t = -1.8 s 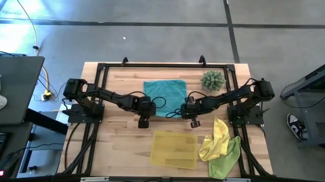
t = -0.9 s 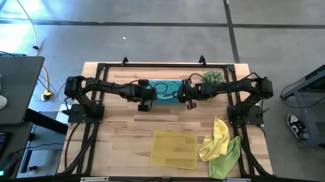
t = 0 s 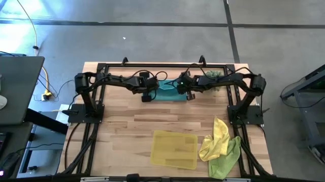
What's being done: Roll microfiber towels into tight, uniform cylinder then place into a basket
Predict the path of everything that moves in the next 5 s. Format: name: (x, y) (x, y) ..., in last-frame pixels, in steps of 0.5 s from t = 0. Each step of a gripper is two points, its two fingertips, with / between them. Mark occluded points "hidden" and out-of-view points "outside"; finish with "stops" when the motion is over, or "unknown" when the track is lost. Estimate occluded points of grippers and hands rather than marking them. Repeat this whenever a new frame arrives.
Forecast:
teal microfiber towel: (165, 90) (164, 89) (164, 88) (164, 88) (164, 87) (163, 87) (162, 87) (161, 88) (164, 91) (167, 94) (169, 96)
robot's left gripper: (149, 86)/(149, 86) (149, 84)/(149, 84) (148, 81)/(148, 81) (148, 80)/(148, 80) (150, 80)/(150, 80) (149, 80)/(149, 80) (144, 75)/(145, 79) (147, 83)/(148, 87) (154, 99)/(156, 102) (159, 92)/(160, 95) (154, 92)/(154, 94)
robot's right gripper: (182, 85)/(182, 85) (180, 83)/(180, 83) (182, 80)/(182, 80) (182, 80)/(182, 79) (183, 81)/(183, 77) (179, 89)/(179, 86) (177, 89)/(177, 85) (177, 92)/(178, 88) (177, 82)/(178, 79) (181, 90)/(183, 87) (189, 96)/(191, 93)

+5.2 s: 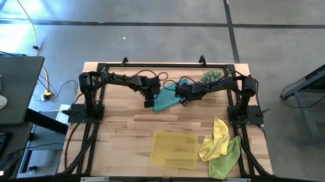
robot's left gripper: (152, 96)/(153, 98) (157, 106)/(157, 107) (161, 107)/(161, 108) (158, 110)/(159, 112) (160, 111)/(160, 113) (166, 106)/(166, 108) (150, 102)/(150, 104) (153, 106)/(153, 109) (156, 108)/(155, 114) (159, 107)/(157, 111) (161, 108)/(158, 111)
robot's right gripper: (188, 94)/(190, 92) (180, 86)/(181, 83) (179, 91)/(182, 88) (179, 91)/(181, 89) (179, 86)/(181, 83) (182, 82)/(183, 79) (192, 95)/(193, 92) (187, 111)/(188, 107) (185, 113)/(185, 107) (184, 114)/(183, 108) (180, 113)/(179, 108)

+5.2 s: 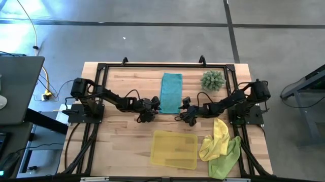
teal microfiber towel: (171, 94) (171, 94) (171, 94) (171, 94) (170, 94) (169, 94) (167, 94) (166, 94) (166, 92) (166, 90) (165, 89)
robot's left gripper: (161, 108)/(159, 111) (159, 107)/(157, 110) (159, 106)/(157, 110) (162, 108)/(159, 111) (161, 111)/(159, 112) (160, 112)/(160, 113) (159, 112)/(159, 112) (159, 112)/(159, 112) (159, 110)/(159, 110) (156, 105)/(156, 105) (155, 104)/(155, 104)
robot's right gripper: (179, 113)/(178, 108) (179, 113)/(178, 108) (179, 113)/(178, 108) (179, 113)/(178, 108) (179, 112)/(179, 110) (179, 111)/(179, 111) (175, 110)/(175, 110) (176, 106)/(176, 106) (177, 107)/(177, 107) (176, 105)/(176, 105) (175, 105)/(175, 105)

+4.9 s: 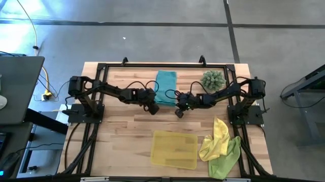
robot's left gripper: (155, 102)/(155, 102) (156, 110)/(156, 110) (155, 106)/(155, 106) (154, 106)/(155, 106) (153, 105)/(153, 106) (154, 105)/(154, 105) (153, 105)/(154, 105) (152, 107)/(153, 111) (155, 102)/(156, 105) (153, 103)/(154, 106) (153, 103)/(154, 106)
robot's right gripper: (175, 105)/(175, 105) (175, 107)/(175, 107) (175, 102)/(175, 102) (174, 101)/(174, 100) (169, 103)/(170, 101) (169, 101)/(170, 100) (170, 102)/(171, 100) (170, 102)/(171, 101) (170, 102)/(171, 101) (171, 102)/(171, 101) (170, 109)/(169, 104)

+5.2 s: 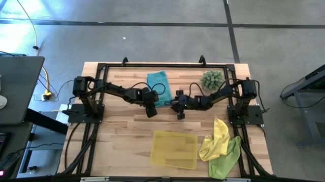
teal microfiber towel: (159, 89) (159, 89) (161, 91) (162, 93) (162, 93) (162, 92) (162, 92) (161, 93) (159, 95) (155, 95) (153, 93)
robot's left gripper: (153, 104)/(154, 106) (154, 104)/(154, 106) (154, 105)/(155, 108) (154, 101)/(154, 104) (154, 105)/(154, 108) (155, 107)/(155, 111) (157, 105)/(156, 110) (155, 106)/(155, 108) (155, 114)/(155, 114) (151, 111)/(151, 111) (149, 109)/(149, 109)
robot's right gripper: (170, 106)/(170, 101) (170, 105)/(170, 100) (171, 105)/(171, 104) (172, 108)/(172, 108) (169, 111)/(169, 111) (171, 107)/(171, 107) (171, 107)/(171, 107) (171, 107)/(171, 107) (171, 111)/(171, 111) (167, 105)/(167, 105) (165, 100)/(165, 100)

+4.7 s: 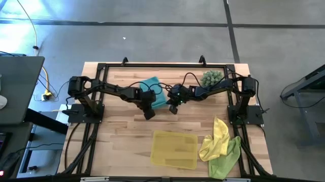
robot's right gripper: (166, 102)/(166, 102) (164, 100)/(164, 100) (162, 101)/(162, 100) (164, 106)/(163, 102) (162, 106)/(160, 102) (163, 106)/(163, 106) (164, 114)/(164, 114) (162, 109)/(162, 109) (164, 108)/(164, 105) (161, 113)/(160, 110) (161, 109)/(160, 105)

